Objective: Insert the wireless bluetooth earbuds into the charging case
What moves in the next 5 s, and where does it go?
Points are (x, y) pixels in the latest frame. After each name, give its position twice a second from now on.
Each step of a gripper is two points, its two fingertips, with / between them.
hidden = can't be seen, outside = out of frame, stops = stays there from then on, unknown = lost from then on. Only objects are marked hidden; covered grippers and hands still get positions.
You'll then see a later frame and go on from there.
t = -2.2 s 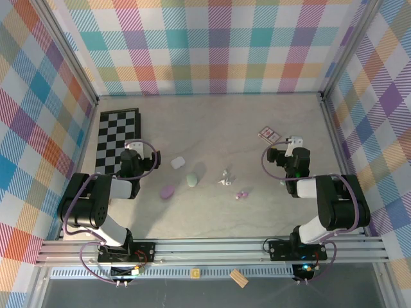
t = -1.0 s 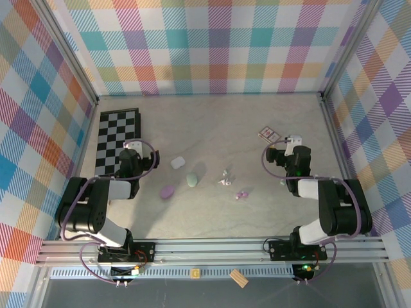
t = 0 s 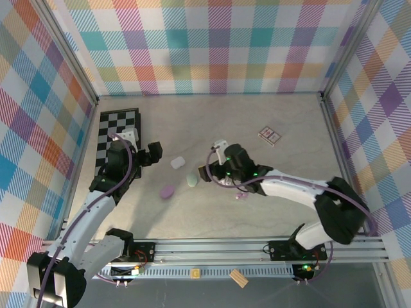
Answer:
mint green charging case: (191, 180) hidden hidden hidden (205, 163) (213, 161) (212, 170) (212, 172) stops
robot's left gripper: (133, 148)/(156, 144) (131, 152)/(154, 147) (132, 152)/(155, 148) (134, 153)/(157, 150) (159, 148)/(177, 153) (203, 161)/(208, 178) (213, 168)/(213, 186) (214, 173)/(213, 185) stops
robot's right gripper: (201, 167)/(220, 157) (186, 182)/(203, 174) (188, 185)/(199, 180) (193, 187)/(199, 182) (210, 168)/(214, 161) (216, 171)/(219, 164) (216, 179)/(217, 171) (216, 181)/(217, 174) stops

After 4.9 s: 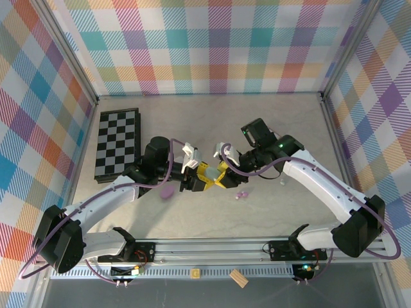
mint green charging case: (213, 173) (213, 172) (214, 171) (214, 169) (214, 165) (213, 164) stops
robot's left gripper: (214, 175)/(214, 183) (215, 174)/(214, 182) (214, 175)/(213, 183) (214, 172)/(214, 180) (214, 168)/(215, 176) stops
robot's right gripper: (217, 183)/(217, 175) (217, 181)/(219, 167) (219, 172)/(222, 157) (220, 169)/(225, 148) (248, 137)/(263, 134) (237, 157)/(248, 162) (223, 167)/(232, 170) (219, 168)/(226, 171) (218, 169)/(224, 171) stops

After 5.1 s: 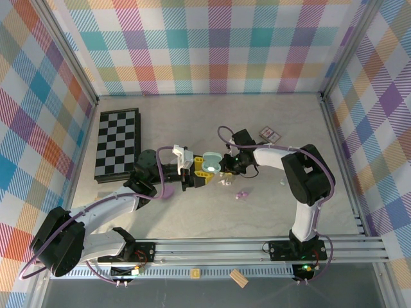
mint green charging case: (211, 163) (211, 161) (209, 156) (207, 151) (206, 146) stops
mint green earbud: (222, 174) (229, 171) hidden hidden hidden hidden hidden hidden hidden hidden (202, 150)
robot's left gripper: (212, 166)/(214, 174) (211, 164)/(213, 172) (206, 151)/(211, 158) (206, 148)/(211, 154) stops
robot's right gripper: (219, 171)/(223, 172) (228, 166)/(232, 167) (242, 157)/(245, 158) (233, 150)/(237, 151) (208, 144)/(212, 144) (203, 146)/(207, 146) (202, 147)/(207, 146) (202, 148)/(207, 147) (203, 147)/(206, 147) (203, 147)/(206, 146) (203, 147)/(211, 146)

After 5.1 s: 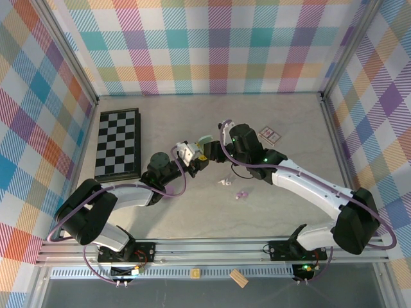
mint green earbud: hidden hidden hidden hidden hidden hidden hidden (284, 181) (283, 181) (271, 178) (257, 175)
robot's right gripper: (204, 148)/(211, 146) (245, 149)/(254, 149) (275, 168)/(281, 175) (277, 171)/(282, 180) (278, 177)/(282, 185) (280, 180)/(283, 186) (281, 182)/(284, 186) (286, 177)/(290, 182) (285, 178)/(287, 182) (277, 179)/(279, 181) (258, 172)/(261, 175)

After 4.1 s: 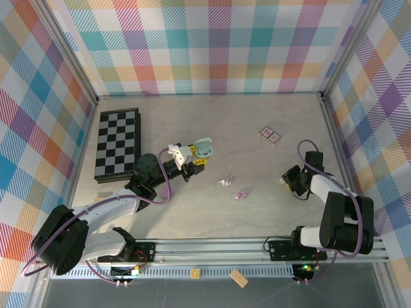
mint green earbud: (283, 181) (269, 177) (255, 174) (249, 173) (249, 173) (246, 173) (246, 173) (244, 172) (244, 171) (242, 163) (239, 153)
robot's right gripper: (284, 178)/(287, 182) (274, 179)/(276, 181) (254, 171)/(257, 173) (249, 166)/(255, 169) (249, 169)/(253, 173) (247, 169)/(250, 172) (245, 169)/(249, 172) (244, 168)/(248, 171) (243, 167)/(246, 170) (244, 167)/(246, 169) (241, 152)/(243, 152)

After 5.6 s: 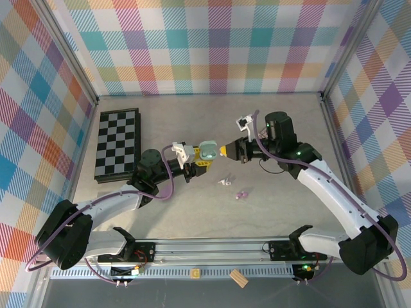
mint green charging case: (208, 151) (208, 151) (208, 153) (208, 153) (208, 153) (207, 154) (206, 151) (205, 148) (207, 147) (215, 145) (218, 146)
mint green earbud: (222, 154) (213, 157) (211, 157) (211, 157) (211, 157) hidden hidden hidden hidden hidden hidden
robot's left gripper: (207, 153)/(211, 160) (208, 154)/(211, 161) (208, 155)/(211, 162) (208, 155)/(211, 162) (208, 155)/(211, 162) (207, 154)/(211, 161) (206, 151)/(210, 158) (205, 147)/(209, 155) (205, 145)/(210, 153) (195, 143)/(209, 164) (178, 150)/(197, 165)
robot's right gripper: (222, 149)/(224, 148) (214, 153)/(215, 152) (214, 153)/(215, 151) (212, 155)/(216, 152) (214, 147)/(223, 141) (210, 141)/(222, 135) (217, 141)/(225, 141) (208, 145)/(211, 150) (207, 146)/(208, 148) (216, 142)/(219, 144) (216, 142)/(220, 143)

